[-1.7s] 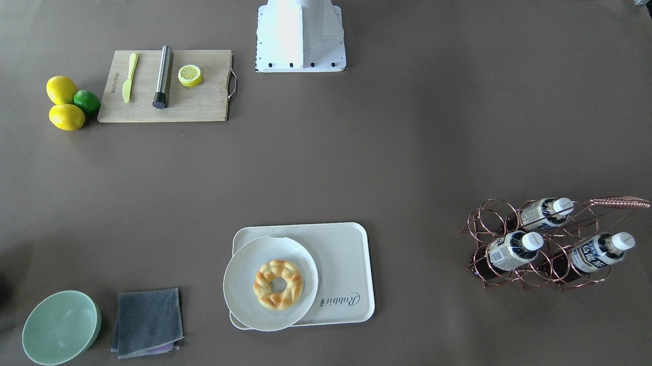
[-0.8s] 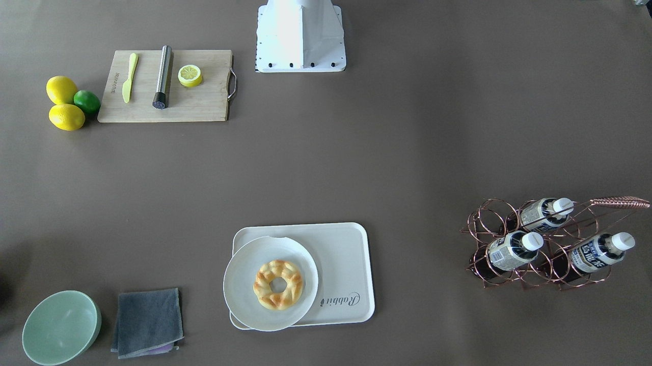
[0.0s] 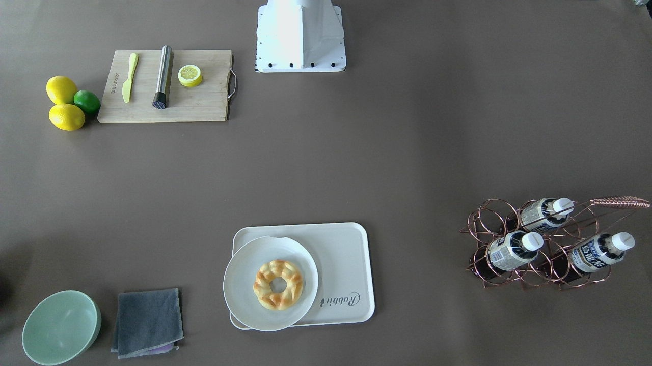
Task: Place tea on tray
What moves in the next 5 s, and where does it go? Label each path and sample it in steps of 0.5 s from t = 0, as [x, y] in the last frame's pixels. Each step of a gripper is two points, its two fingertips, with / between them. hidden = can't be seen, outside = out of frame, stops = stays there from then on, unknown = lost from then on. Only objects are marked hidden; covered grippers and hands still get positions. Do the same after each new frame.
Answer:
robot's left gripper: outside outside outside outside outside outside outside outside/[635, 97] [622, 143]/[581, 138] [582, 179]/[539, 175] [577, 197]/[534, 193]

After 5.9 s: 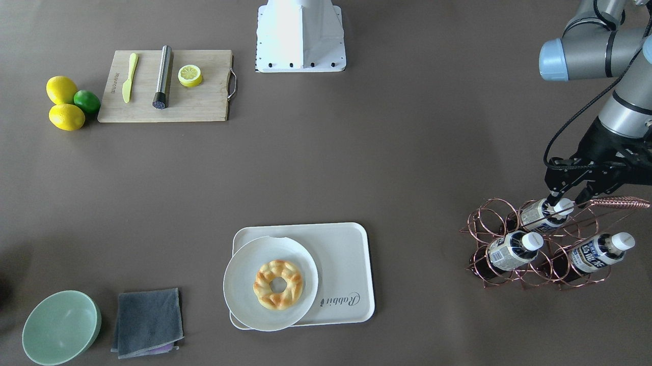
tea bottle with white cap: [539, 216] [539, 216] [539, 216] [541, 218] [558, 204] [579, 184] [591, 166] [505, 156] [424, 149] [357, 151] [320, 151]
robot's left gripper: [577, 205]/[551, 203] [580, 207]/[550, 204] [581, 210]/[551, 208] [572, 214]/[556, 213] [623, 209]/[606, 208] outside/[649, 176] outside/[648, 138] [587, 122]/[568, 119] [443, 128]/[424, 124] [354, 136]/[337, 134] [321, 137]/[305, 134]

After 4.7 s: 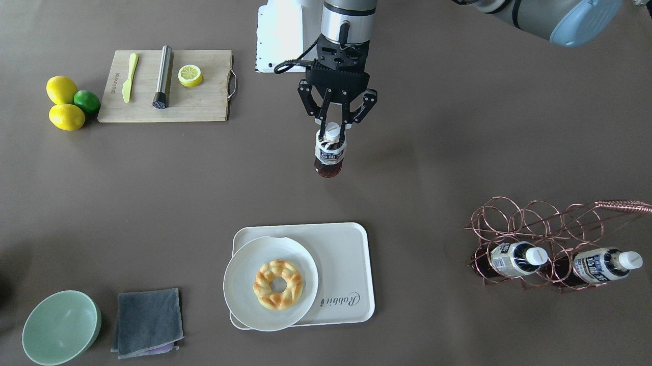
tea bottle with white cap: [329, 151] [314, 150] [299, 149] stops
robot's left gripper: [340, 137]/[323, 134] [311, 136]/[296, 133] [303, 135]/[288, 132] [307, 137]/[292, 133] [309, 136]/[292, 133] [330, 131]/[289, 122] [394, 124]/[347, 113] [518, 130]/[467, 117] [632, 142]/[575, 131] [648, 145]/[590, 135] [649, 144]/[591, 134]
robot's right gripper: outside outside outside outside outside outside [20, 150]/outside [193, 147]/[149, 151] [292, 130]/[249, 131] [327, 135]/[287, 135] [312, 132]/[281, 131]

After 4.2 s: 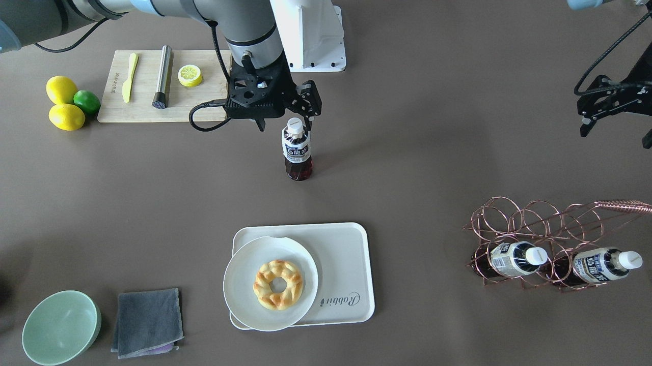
tea bottle with white cap: [296, 151] [296, 151] [296, 151] [296, 151] [306, 169] [317, 192] [327, 222] [336, 252] [341, 268] stops
robot's left gripper: [643, 145]/[585, 134] [649, 145]/[591, 135] [649, 143]/[591, 133] [648, 142]/[590, 132] [648, 141]/[590, 130] outside/[609, 127] outside outside outside outside outside
robot's right gripper: [310, 129]/[267, 131] [325, 136]/[287, 135] [308, 132]/[277, 130] [308, 129]/[280, 128] [302, 133]/[287, 132] [330, 171]/[314, 171] [352, 222]/[334, 222] [359, 247]/[342, 248] [366, 245]/[333, 248] [343, 222]/[294, 230] [166, 200]/[112, 214]

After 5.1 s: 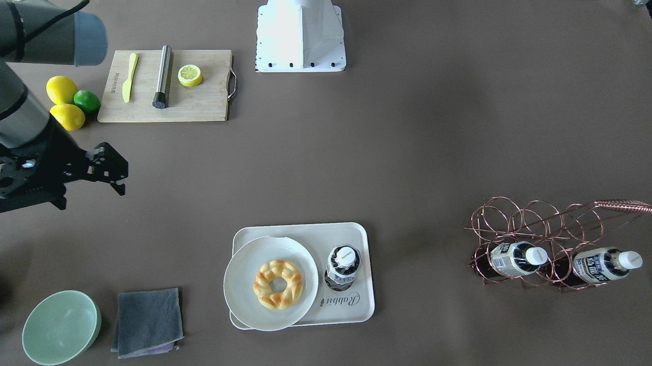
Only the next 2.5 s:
robot's right gripper: [125, 196]/[71, 210] outside outside outside outside outside

